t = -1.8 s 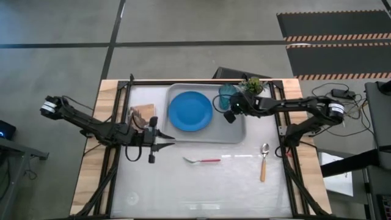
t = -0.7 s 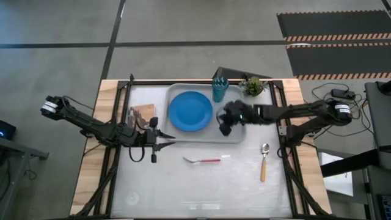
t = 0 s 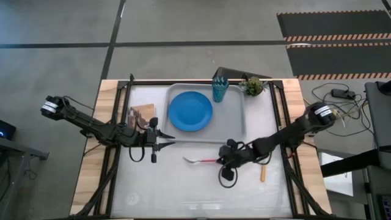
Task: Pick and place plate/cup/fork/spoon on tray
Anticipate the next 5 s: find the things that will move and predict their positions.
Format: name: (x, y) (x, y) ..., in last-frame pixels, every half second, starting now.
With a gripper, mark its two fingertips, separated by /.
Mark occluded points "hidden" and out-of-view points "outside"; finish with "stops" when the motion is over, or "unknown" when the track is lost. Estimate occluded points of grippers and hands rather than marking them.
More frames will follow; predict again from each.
fork with pink handle: (202, 161) (202, 161) (202, 160) (209, 156) (222, 129) (225, 121) stops
robot's right gripper: (216, 162)/(216, 162) (210, 164)/(211, 158) (214, 163)/(215, 158) (217, 162)/(217, 162) (239, 132)/(239, 132) (237, 127)/(237, 126) (232, 131)/(233, 129) (225, 133)/(228, 128) (225, 132)/(225, 131) (232, 131)/(232, 131) (229, 131)/(229, 131)

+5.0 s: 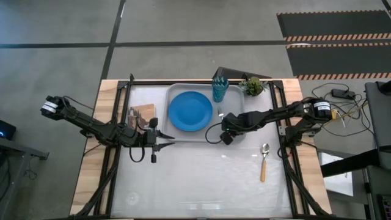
spoon with orange handle: (264, 162) (264, 162) (264, 162) (264, 162) (264, 162) hidden hidden hidden hidden hidden (242, 141)
robot's right gripper: (229, 131)/(229, 131) (229, 130)/(229, 130) (223, 132)/(223, 132) (221, 134)/(221, 134) (244, 167)/(244, 167) (257, 163)/(258, 163) (261, 167)/(268, 163) (259, 166)/(266, 163) (261, 165)/(263, 165) (258, 169)/(259, 169) (244, 156)/(245, 155)

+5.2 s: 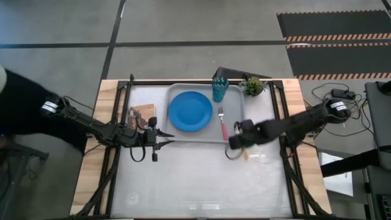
spoon with orange handle: (242, 141) (237, 124) (234, 121) stops
robot's left gripper: (175, 137)/(175, 140) (174, 136)/(175, 140) (175, 136)/(175, 140) (175, 136)/(175, 140) (175, 136)/(175, 140) (174, 136)/(175, 139) (174, 136)/(175, 139) (174, 137)/(175, 140) (166, 141)/(166, 144) (158, 129)/(158, 132) (158, 132)/(158, 132)
robot's right gripper: (240, 143)/(241, 143) (235, 120)/(236, 120) (231, 122)/(232, 122) (229, 121)/(233, 121) (226, 122)/(230, 121) (225, 129)/(225, 129) (223, 127)/(223, 127) (212, 146)/(212, 146) (226, 145)/(226, 145) (237, 133)/(237, 133) (242, 133)/(242, 133)

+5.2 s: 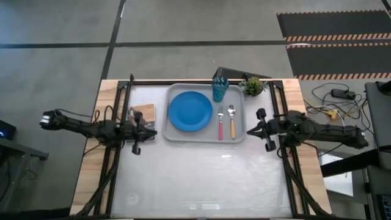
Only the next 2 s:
robot's right gripper: (246, 133)/(246, 133) (252, 143)/(252, 143) stops

